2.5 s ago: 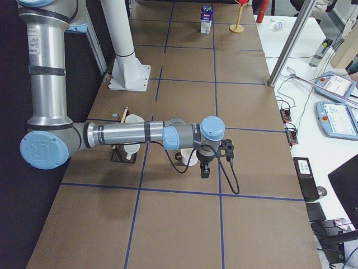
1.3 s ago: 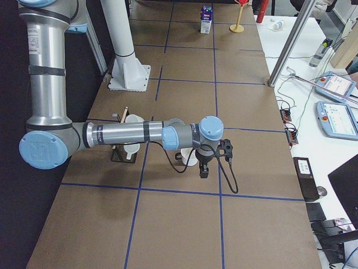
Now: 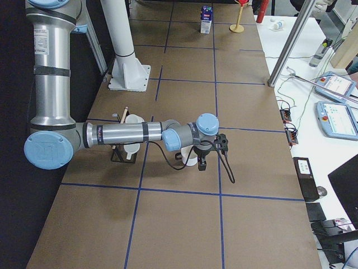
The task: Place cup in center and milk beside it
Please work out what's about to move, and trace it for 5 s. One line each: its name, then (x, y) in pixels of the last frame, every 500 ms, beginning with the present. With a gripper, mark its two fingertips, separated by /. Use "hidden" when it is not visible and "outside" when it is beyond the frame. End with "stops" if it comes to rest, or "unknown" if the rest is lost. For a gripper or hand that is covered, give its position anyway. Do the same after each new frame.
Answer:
white cup: (189, 157) (189, 157) (189, 157) (193, 138) (200, 114) (206, 89) (206, 81) stops
robot's left gripper: outside outside outside outside outside outside outside outside outside outside/(211, 4) (208, 7)/(208, 11)
robot's right gripper: (198, 151)/(200, 167) (193, 150)/(194, 164) (191, 157)/(192, 166) (196, 145)/(196, 146) (207, 106)/(207, 107) (209, 85)/(209, 85) (205, 83)/(205, 84) (206, 80)/(205, 84) (211, 76)/(208, 88) (209, 88)/(207, 101) (209, 90)/(207, 103)

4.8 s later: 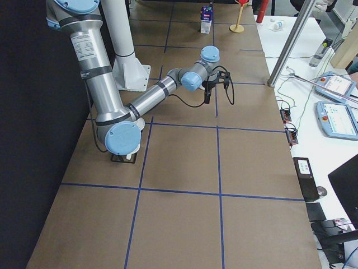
blue and white milk carton: (206, 20) (206, 20) (206, 20) (206, 20) (209, 24) (210, 32) (206, 51) (202, 65) stops
robot's left gripper: (209, 4)/(209, 8) (207, 8)/(207, 12) (206, 11)/(205, 15) (206, 13)/(205, 16) (215, 10)/(214, 13) (210, 27)/(209, 29) (205, 50)/(205, 54) (202, 58)/(202, 61) (202, 59)/(202, 62) (203, 54)/(204, 62) (209, 39)/(209, 45)

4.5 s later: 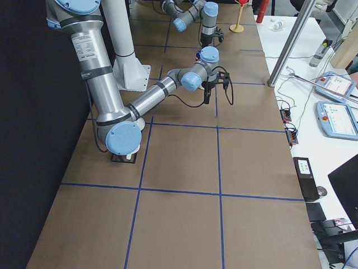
robot's left gripper: (203, 55)/(203, 62) (208, 39)/(209, 45) (214, 24)/(213, 29) outside/(216, 3) outside outside stops
robot's right gripper: (209, 90)/(207, 103) (209, 91)/(207, 103) (215, 99)/(213, 113) (214, 131)/(216, 149) (207, 149)/(209, 168) (206, 151)/(208, 171) (205, 154)/(206, 173) (204, 153)/(206, 172) stops

